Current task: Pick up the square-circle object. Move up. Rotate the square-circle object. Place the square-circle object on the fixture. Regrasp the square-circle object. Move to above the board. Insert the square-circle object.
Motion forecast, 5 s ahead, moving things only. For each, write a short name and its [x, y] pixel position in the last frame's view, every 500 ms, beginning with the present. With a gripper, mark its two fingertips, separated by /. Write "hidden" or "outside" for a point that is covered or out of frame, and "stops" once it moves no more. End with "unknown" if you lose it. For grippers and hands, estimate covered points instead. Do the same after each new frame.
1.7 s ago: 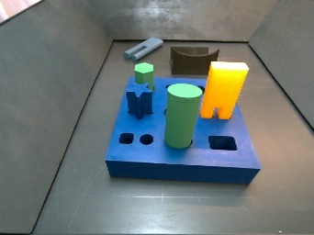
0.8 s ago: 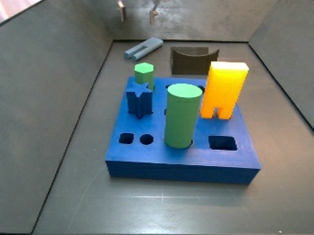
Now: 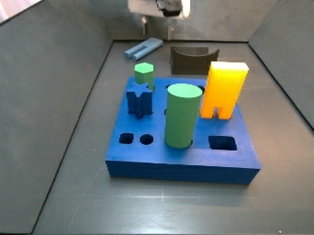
light blue square-circle two-pronged object: [144, 49] [144, 49] [144, 49] [144, 49] [145, 47] [144, 42] [141, 34] [131, 30] [128, 28] [127, 27] [126, 26]
gripper: [169, 40]/[148, 36] [164, 49]/[144, 45] [164, 51]/[144, 46] [159, 50]/[150, 48] [158, 49]/[149, 47] [158, 43]/[149, 41] [157, 36]/[147, 34] [148, 29]/[138, 28] [146, 29]/[137, 27] [144, 30]/[139, 27] [142, 30]/[140, 27]

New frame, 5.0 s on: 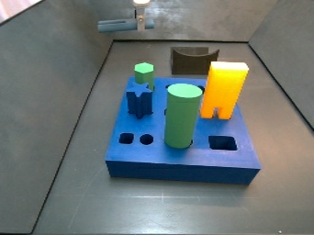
light blue square-circle two-pronged object: [126, 26] [129, 25] [131, 24] [133, 23] [138, 22] [139, 25] [140, 29] [141, 39] [141, 46] [142, 51] [142, 53]
gripper: [142, 30]/[140, 27] [140, 30]/[143, 27] [138, 30]/[145, 27] [136, 30]/[146, 27] [135, 29]/[147, 28] [135, 29]/[148, 28] [135, 36]/[147, 36] [135, 47]/[147, 47] [136, 54]/[147, 54] [136, 59]/[147, 59] [129, 55]/[155, 54]

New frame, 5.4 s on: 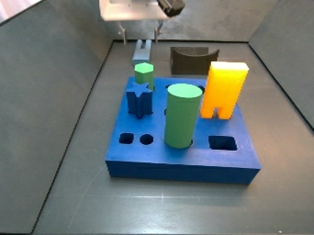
gripper: [129, 44]/[155, 43] [128, 32]/[156, 30] [129, 38]/[154, 33] [131, 39]/[151, 32] [135, 40]/[148, 31] [140, 41]/[143, 31] [145, 40]/[139, 32] [149, 39]/[135, 32] [153, 38]/[131, 34] [155, 37]/[129, 35] [155, 36]/[128, 36]

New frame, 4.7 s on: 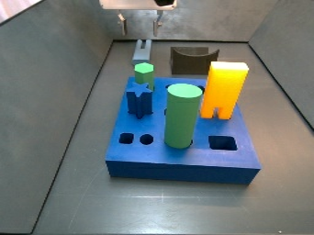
light blue square-circle two-pronged object: [142, 53] [142, 53] [142, 53] [142, 53] [141, 50] [141, 40] [140, 27] [140, 15] [139, 3] [148, 1] [162, 3]
gripper: [155, 36]/[128, 36] [154, 38]/[127, 38] [154, 49]/[128, 49] [154, 58]/[129, 57] [148, 59]/[136, 59] [148, 46]/[136, 46] [148, 33]/[136, 33] [148, 21]/[135, 21] [147, 7]/[134, 8] [155, 3]/[141, 4] [173, 7]/[158, 8]

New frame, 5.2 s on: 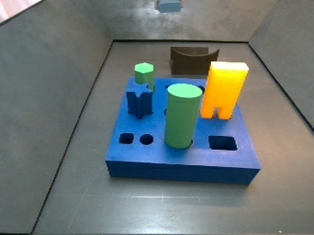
light blue square-circle two-pronged object: [168, 3] [182, 6] [194, 6] [199, 7] [198, 10] [197, 20] [195, 44] [196, 53] stops
gripper: [178, 8]/[163, 9] [191, 11]/[176, 12] [204, 10]/[188, 12] [210, 10]/[194, 11] [210, 10]/[194, 9] [208, 19]/[192, 18] [205, 44]/[190, 44] [215, 47]/[182, 47] [220, 23]/[185, 23] [215, 9]/[178, 8] [193, 8]/[157, 8]

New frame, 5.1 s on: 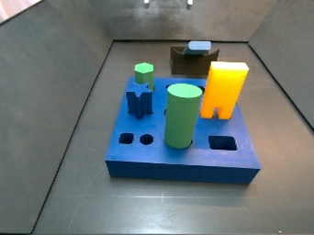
blue board with holes: [182, 127] [182, 127] [182, 127] [182, 127] [182, 127] [182, 128] [182, 131] [182, 131] [182, 131] [185, 133] [192, 135]
green hexagonal peg: [144, 78] [144, 78] [144, 78] [144, 78] [144, 78] [143, 79] [138, 83] [138, 83] [139, 83] [143, 83] [151, 84]
dark blue star peg: [140, 101] [140, 101] [140, 101] [140, 101] [140, 101] [139, 102] [137, 106] [137, 106] [137, 106] [140, 106] [146, 107]
green oval cylinder peg: [182, 116] [182, 116] [182, 116] [182, 116] [182, 116] [182, 117] [184, 120] [184, 120] [184, 120] [187, 121] [194, 125]
yellow two-legged block: [223, 90] [223, 90] [223, 90] [223, 90] [223, 90] [223, 91] [222, 92] [222, 92] [222, 92] [225, 93] [234, 96]
gripper: [189, 8]/[152, 8] [171, 34]/[137, 32] [168, 53]/[140, 45] [166, 56]/[144, 41] [163, 58]/[150, 35] [159, 56]/[155, 27] [154, 57]/[156, 25] [153, 57]/[155, 25] [156, 56]/[157, 24] [169, 55]/[170, 23] [177, 56]/[178, 24]

